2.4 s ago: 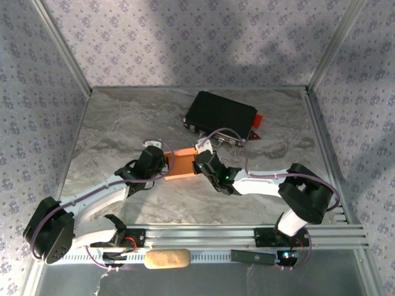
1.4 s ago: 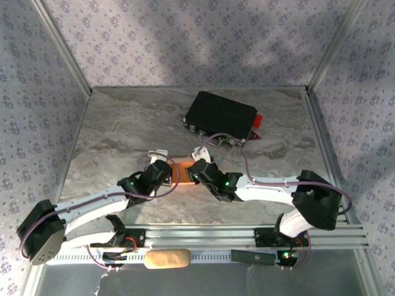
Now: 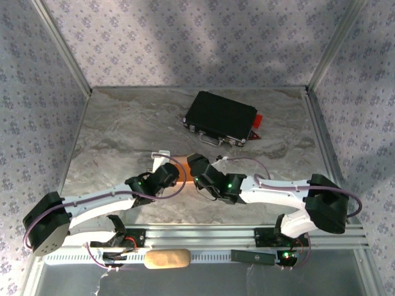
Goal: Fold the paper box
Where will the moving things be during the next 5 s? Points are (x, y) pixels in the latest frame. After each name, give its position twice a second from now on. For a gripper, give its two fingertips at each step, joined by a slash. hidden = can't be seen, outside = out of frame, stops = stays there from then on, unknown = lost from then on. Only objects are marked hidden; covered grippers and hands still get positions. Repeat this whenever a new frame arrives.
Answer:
robot's left gripper: (166, 167)/(166, 167) (166, 167)/(166, 167) (159, 166)/(171, 166) (153, 164)/(165, 162) (158, 170)/(168, 167) (166, 175)/(173, 173) (165, 175)/(172, 172) (166, 172)/(172, 169) (169, 173)/(173, 171) (168, 173)/(171, 172) (167, 173)/(169, 172)
robot's right gripper: (190, 159)/(193, 169) (187, 160)/(188, 162) (188, 161)/(188, 161) (192, 169)/(192, 169) (197, 173)/(197, 174) (196, 175)/(196, 175) (206, 165)/(214, 178) (225, 153)/(234, 160) (213, 157)/(221, 163) (203, 160)/(212, 165) (199, 156)/(205, 161)

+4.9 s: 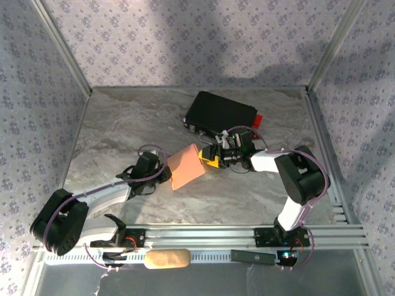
orange paper box: (186, 166) (186, 166) (186, 165) (188, 162) (194, 160) (200, 162) (201, 165) (203, 168) (200, 172) (191, 179) (191, 179)
robot's left gripper: (167, 173)/(170, 172) (167, 174)/(169, 173) (166, 175)/(169, 174) (161, 171)/(169, 169) (175, 159)/(186, 168) (184, 163)/(190, 177) (189, 164)/(193, 173) (192, 166)/(194, 174) (188, 172)/(190, 181) (182, 179)/(184, 187) (182, 177)/(184, 186)
robot's right gripper: (199, 156)/(206, 162) (198, 154)/(205, 160) (190, 156)/(197, 160) (193, 156)/(197, 160) (200, 154)/(203, 161) (204, 157)/(208, 164) (207, 158)/(210, 166) (214, 154)/(220, 169) (234, 144)/(242, 149) (215, 165)/(223, 161) (210, 167)/(216, 162)

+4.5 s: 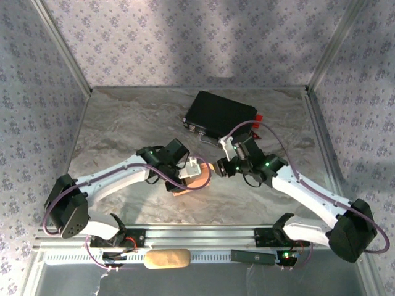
robot's left gripper: (182, 179)/(184, 187) (182, 177)/(184, 186) (182, 178)/(184, 187) (182, 178)/(184, 187) (183, 174)/(186, 185) (170, 159)/(180, 167) (158, 172)/(167, 175) (162, 176)/(166, 177) (165, 178)/(168, 178) stops
robot's right gripper: (215, 165)/(223, 161) (210, 167)/(216, 163) (210, 167)/(214, 164) (211, 167)/(212, 166) (209, 167)/(209, 167) (208, 167)/(208, 167) (208, 168)/(208, 168) (207, 169)/(207, 169) (208, 169)/(208, 169) (207, 170)/(207, 170) (207, 174)/(208, 174)

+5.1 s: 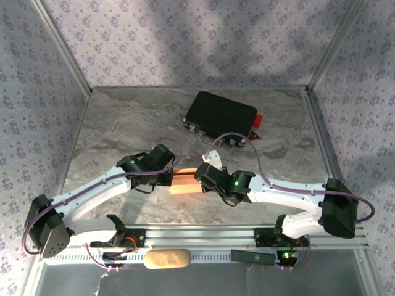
robot's left gripper: (167, 177)/(169, 178) (167, 177)/(169, 177) (168, 177)/(169, 177) (167, 178)/(171, 179) (163, 176)/(169, 176) (150, 177)/(162, 166) (163, 192)/(170, 170) (169, 191)/(173, 172) (170, 188)/(173, 174) stops
robot's right gripper: (207, 174)/(208, 174) (207, 177)/(208, 177) (208, 179)/(208, 179) (208, 179)/(208, 179) (208, 179)/(209, 179) (208, 179)/(209, 179) (208, 179)/(208, 179) (208, 179)/(208, 179) (208, 179)/(208, 179) (206, 180)/(210, 180) (201, 181)/(215, 180)

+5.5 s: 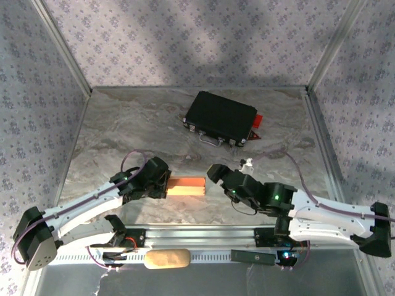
robot's left gripper: (167, 189)/(169, 176) (167, 189)/(169, 177) (167, 188)/(169, 177) (166, 188)/(169, 176) (163, 192)/(167, 174) (153, 183)/(160, 169) (160, 184)/(165, 179) (162, 186)/(165, 183) (164, 185)/(164, 185) (164, 186)/(165, 185) (161, 188)/(164, 185)
robot's right gripper: (210, 171)/(223, 184) (195, 175)/(202, 193) (200, 176)/(204, 190) (201, 180)/(203, 188) stops

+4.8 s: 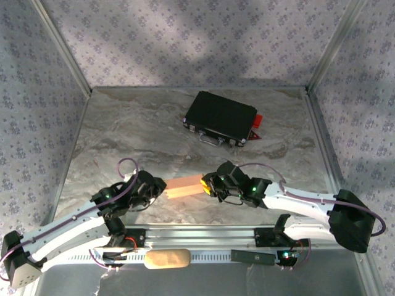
orange paper box: (185, 186) (184, 186) (184, 186) (182, 185) (180, 183) (177, 180) (175, 177) stops
robot's left gripper: (161, 189)/(164, 185) (162, 188)/(164, 185) (162, 188)/(164, 185) (162, 188)/(164, 185) (161, 188)/(163, 186) (152, 181)/(157, 176) (150, 181)/(156, 176) (145, 178)/(152, 172) (113, 160)/(131, 145) (105, 162)/(128, 157) (107, 148)/(129, 145)
robot's right gripper: (202, 182)/(204, 186) (202, 181)/(205, 186) (194, 178)/(202, 195) (181, 171)/(189, 189) (180, 175)/(187, 189) (176, 175)/(181, 183) (176, 172)/(186, 182) (194, 165)/(210, 178) (256, 141)/(279, 151) (279, 152)/(302, 160) (274, 146)/(296, 152)

